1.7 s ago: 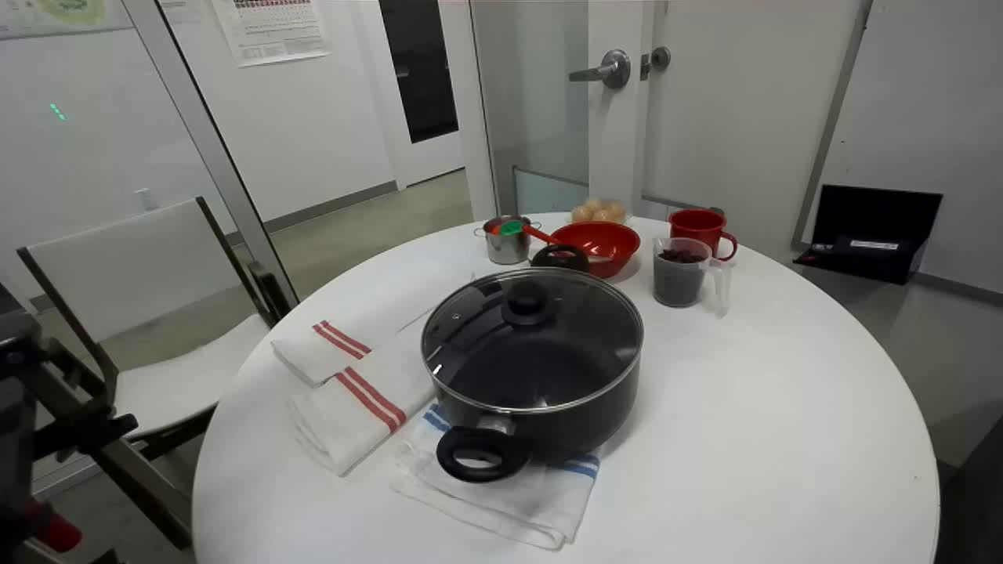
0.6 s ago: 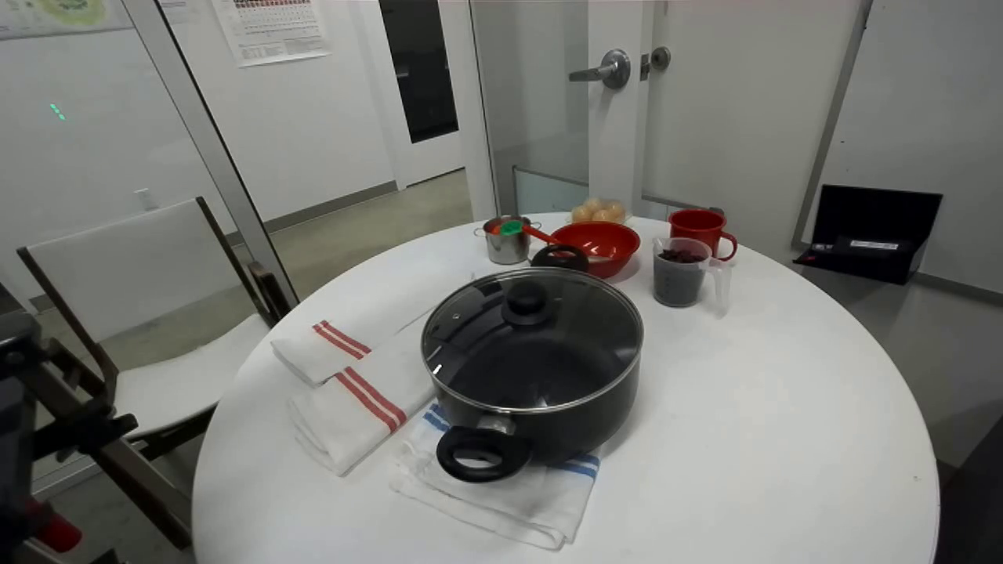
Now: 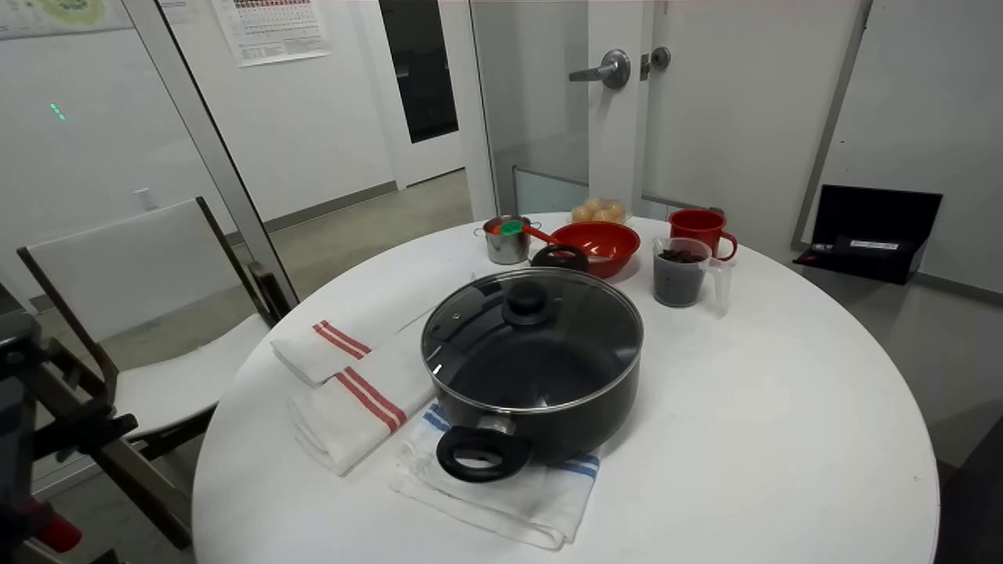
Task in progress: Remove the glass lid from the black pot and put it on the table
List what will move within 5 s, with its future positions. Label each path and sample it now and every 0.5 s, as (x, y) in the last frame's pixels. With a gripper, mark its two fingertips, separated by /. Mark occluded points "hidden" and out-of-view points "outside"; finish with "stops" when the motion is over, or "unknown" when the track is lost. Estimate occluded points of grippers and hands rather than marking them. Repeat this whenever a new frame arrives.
gripper: outside outside outside outside (484, 51)/(417, 61) (543, 178)/(477, 167) (553, 239)/(490, 221) (547, 284)/(487, 261) (555, 301)/(494, 277) (561, 304)/(499, 281) (560, 308)/(502, 286)

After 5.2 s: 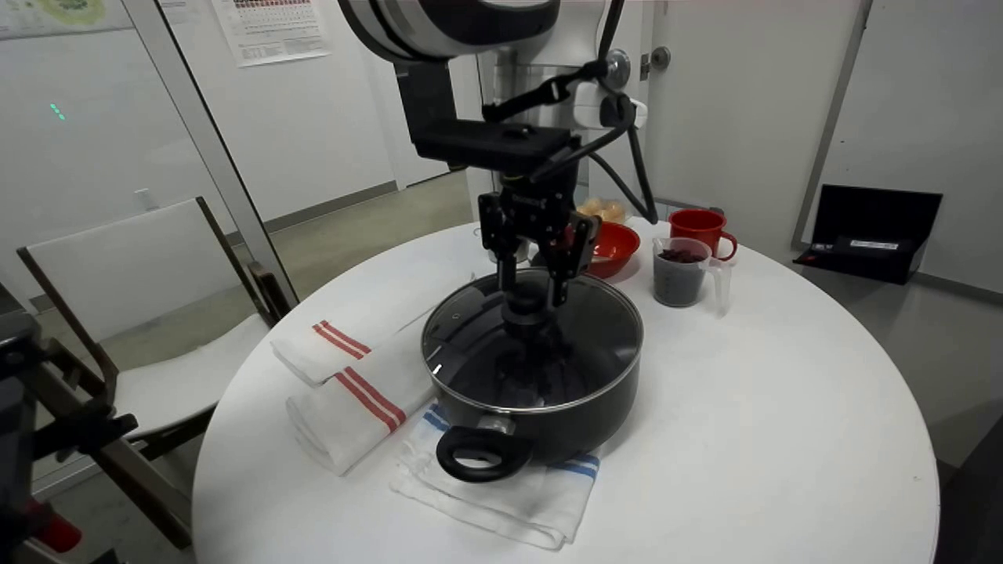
glass lid with black knob: (533, 337) (535, 335) (542, 306) (520, 234) (450, 211) (400, 211) (395, 220) (384, 250) (384, 275) (395, 291) (406, 306)
gripper: (554, 310)/(509, 292) (547, 308)/(514, 295) (556, 273)/(522, 262) (534, 200)/(501, 194) (466, 180)/(435, 177) (417, 184)/(386, 181) (414, 190)/(384, 187) (400, 233)/(371, 229) (399, 251)/(370, 247) (412, 273)/(384, 272) (421, 284)/(394, 285)

